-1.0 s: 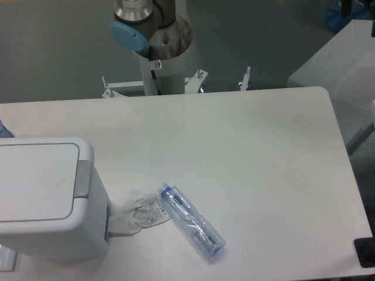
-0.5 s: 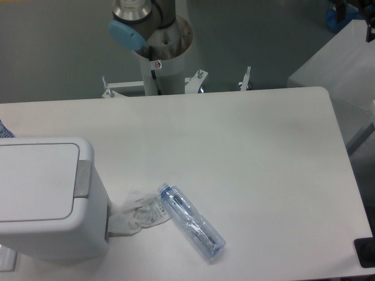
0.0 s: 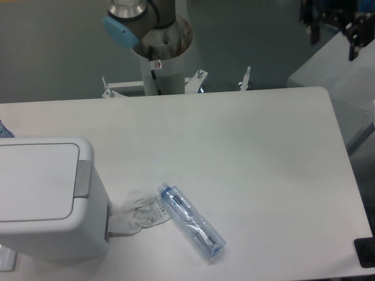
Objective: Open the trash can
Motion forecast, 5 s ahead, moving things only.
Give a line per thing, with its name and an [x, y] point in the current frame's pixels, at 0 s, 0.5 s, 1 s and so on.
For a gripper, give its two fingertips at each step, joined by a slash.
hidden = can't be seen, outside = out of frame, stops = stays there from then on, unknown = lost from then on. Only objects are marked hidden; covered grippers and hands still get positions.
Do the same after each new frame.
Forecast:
gripper: [349, 73]/[312, 59] [303, 119]/[258, 111] [266, 145]/[218, 143] [226, 174]/[178, 173] [193, 203]/[144, 206] [173, 201]/[125, 207] [162, 201]/[114, 207] [148, 199]/[100, 204] [138, 200]/[90, 204] [132, 200]/[85, 203] [129, 200]/[81, 203]

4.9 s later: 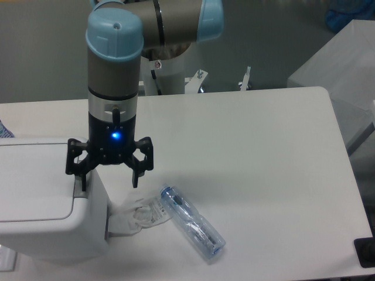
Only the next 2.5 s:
gripper: [129, 200]/[81, 203] [130, 200]/[82, 203] [130, 200]/[83, 203] [130, 200]/[83, 203] [131, 200]/[83, 203] [184, 186]/[133, 188]

